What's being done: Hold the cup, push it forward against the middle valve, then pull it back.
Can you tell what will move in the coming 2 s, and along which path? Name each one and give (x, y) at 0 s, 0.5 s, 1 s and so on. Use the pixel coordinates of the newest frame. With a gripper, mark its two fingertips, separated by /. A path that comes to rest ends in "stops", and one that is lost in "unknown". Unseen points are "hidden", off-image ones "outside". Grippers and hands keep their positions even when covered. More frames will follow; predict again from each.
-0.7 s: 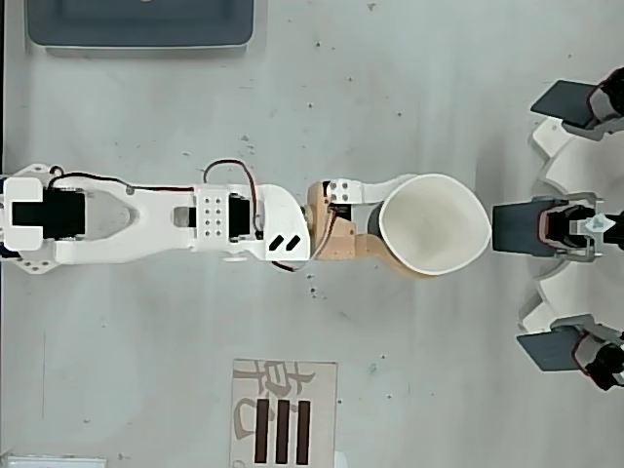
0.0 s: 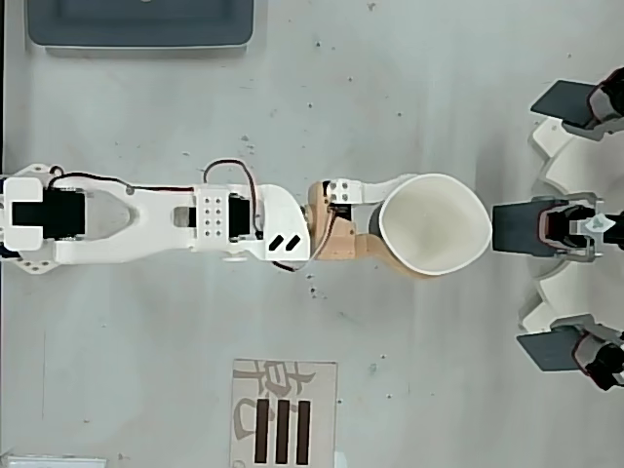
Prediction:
white paper cup: (431, 224) (444, 224) (483, 225) (477, 225) (444, 225)
dark gray valve lever: (536, 228) (537, 228) (553, 228) (552, 228) (536, 228)
white and tan gripper: (437, 179)/(436, 275) (451, 180)/(450, 275) (488, 180)/(487, 276) (482, 181)/(481, 276) (449, 181)/(448, 276)

